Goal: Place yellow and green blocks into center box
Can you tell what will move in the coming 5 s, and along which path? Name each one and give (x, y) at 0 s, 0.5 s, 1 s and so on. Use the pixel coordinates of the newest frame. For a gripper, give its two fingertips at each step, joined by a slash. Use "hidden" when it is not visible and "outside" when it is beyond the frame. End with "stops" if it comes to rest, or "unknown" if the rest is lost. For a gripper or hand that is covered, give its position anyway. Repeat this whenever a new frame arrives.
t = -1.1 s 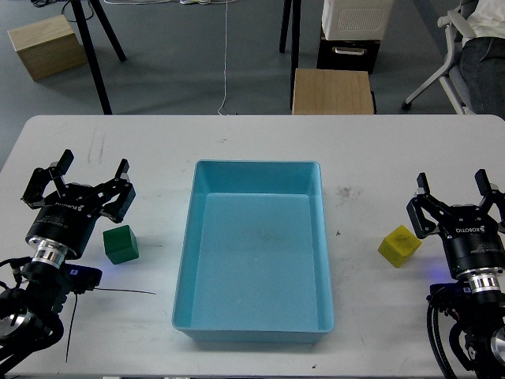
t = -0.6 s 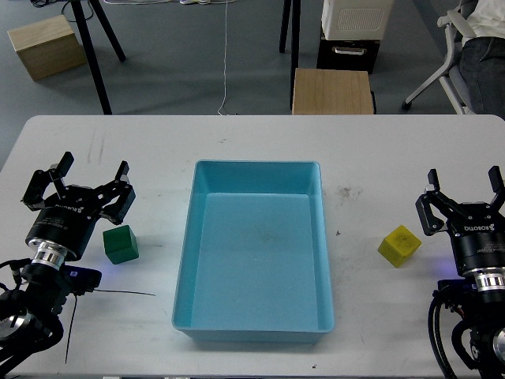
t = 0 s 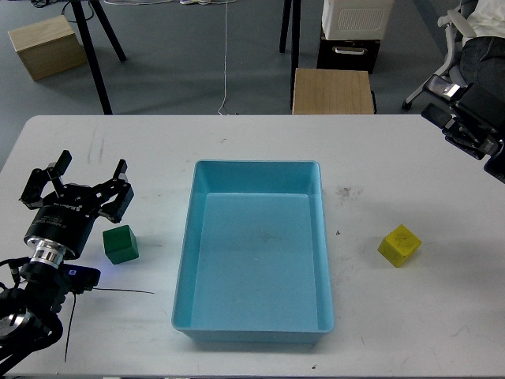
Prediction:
yellow block: (399, 246) (399, 246) (399, 246) (398, 247) (398, 249) (395, 235) (388, 155) (310, 161) (269, 225) (261, 250) (264, 261)
left gripper: (66, 153)/(122, 162) (63, 151)/(119, 160) (58, 147)/(115, 155) (56, 148)/(113, 156) (55, 150)/(112, 157) (53, 151)/(110, 158) (50, 149)/(107, 156) (45, 146)/(103, 152) (40, 142)/(99, 148) (28, 120)/(91, 135) (21, 72)/(76, 99)
right gripper: (425, 111)/(430, 81) (399, 194)/(414, 176) (402, 242)/(425, 209) (394, 250)/(416, 219) (390, 259)/(411, 229) (386, 251)/(405, 222) (378, 167)/(399, 140) (305, 177)/(316, 144) (267, 240)/(273, 209) (255, 236)/(262, 201) (242, 144)/(258, 108)

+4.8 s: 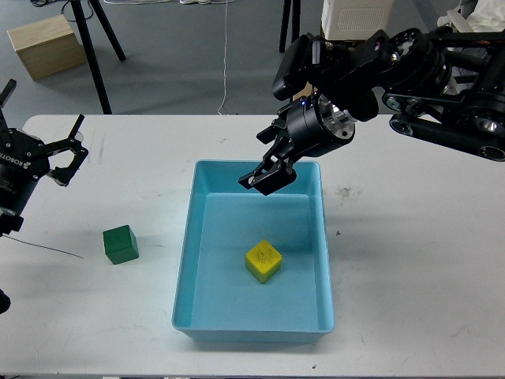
green block: (121, 244) (121, 244) (121, 244) (121, 244) (121, 244) (121, 242) (132, 229) (193, 210) (248, 215) (249, 204) (249, 201)
left gripper: (13, 81)/(81, 117) (39, 51)/(64, 57) (89, 108)/(118, 132) (137, 180)/(154, 223) (130, 216)/(144, 253) (120, 225)/(129, 255) (132, 212)/(143, 238) (194, 186)/(204, 217) (246, 156)/(259, 196) (210, 36)/(217, 69) (89, 47)/(136, 75)
right gripper: (241, 182)/(260, 137) (244, 56)/(253, 39) (381, 22)/(400, 8) (466, 78)/(489, 28) (463, 95)/(486, 47) (463, 97)/(487, 49) (466, 97)/(488, 50) (472, 109)/(493, 63) (474, 116)/(494, 71) (418, 56)/(476, 16) (420, 60)/(485, 34)

